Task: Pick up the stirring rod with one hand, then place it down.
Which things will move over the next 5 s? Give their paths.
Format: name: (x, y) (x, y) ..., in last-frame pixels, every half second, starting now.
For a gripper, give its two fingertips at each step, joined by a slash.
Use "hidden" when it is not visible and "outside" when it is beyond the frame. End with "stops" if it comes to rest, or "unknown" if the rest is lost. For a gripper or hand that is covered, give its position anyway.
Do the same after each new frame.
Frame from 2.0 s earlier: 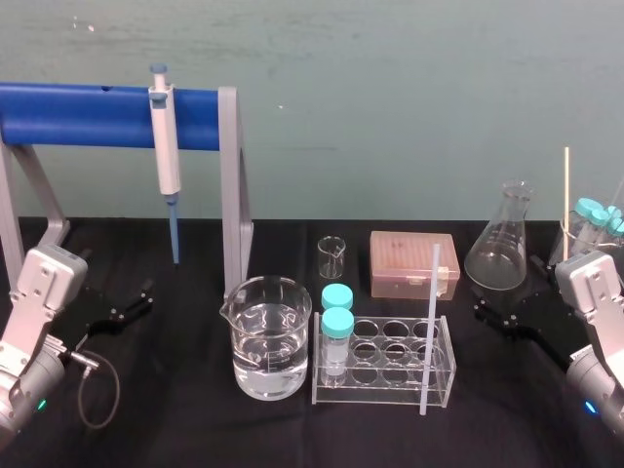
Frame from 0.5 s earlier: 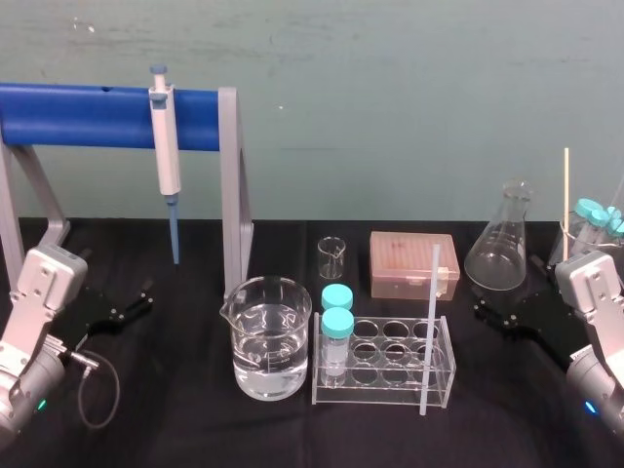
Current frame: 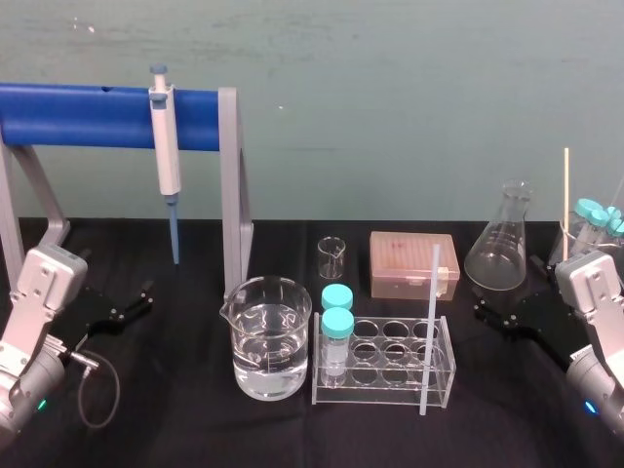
translucent white stirring rod: (430, 330) (430, 330) (430, 330) (430, 330) (430, 330) (430, 330) (428, 330) (425, 330) (425, 319) (426, 295) (434, 249)
robot's right gripper: (474, 292)/(527, 265) (473, 298)/(523, 280) (433, 308)/(469, 297) (404, 296)/(439, 286) (397, 289)/(433, 280) (400, 288)/(432, 279) (408, 286)/(424, 281) (418, 285)/(421, 285) (418, 280)/(421, 279) (422, 255)/(425, 253) (430, 213)/(433, 210)

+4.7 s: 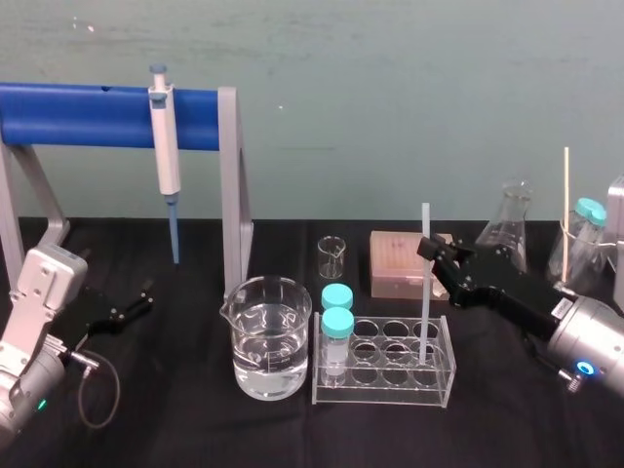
translucent white stirring rod: (426, 284) (439, 226) (445, 192) (443, 194) (443, 196) (442, 198) (442, 200) (443, 201) (445, 203) (448, 237) (445, 268)
robot's right gripper: (420, 246)/(424, 244) (439, 181)/(443, 179) (441, 157)/(444, 154) (439, 160)/(442, 157) (438, 161)/(442, 159) (439, 164)/(442, 161) (439, 165)/(443, 162) (441, 166)/(444, 163) (442, 167)/(445, 164) (447, 199)/(450, 196) (448, 244)/(450, 241)

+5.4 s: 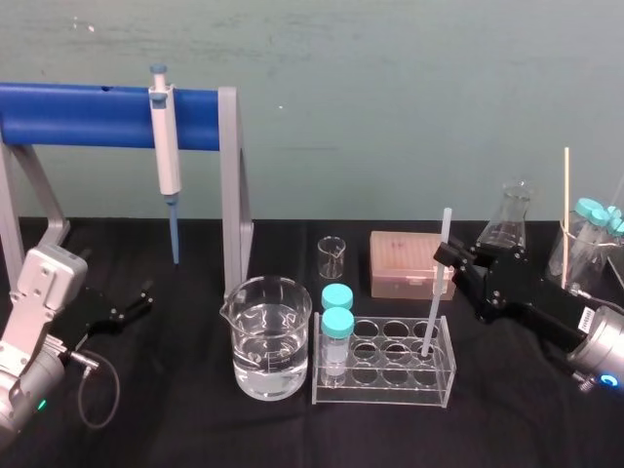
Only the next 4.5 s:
translucent white stirring rod: (439, 282) (433, 297) (430, 306) (428, 318) (428, 318) (417, 324) stops
robot's right gripper: (438, 251)/(441, 248) (429, 271)/(432, 267) (426, 278)/(428, 275) (419, 290)/(422, 287) (419, 290)/(422, 287) (408, 296)/(424, 276) (408, 294)/(439, 260) (475, 277)/(525, 266) (471, 306)/(521, 297) (472, 304)/(522, 295)

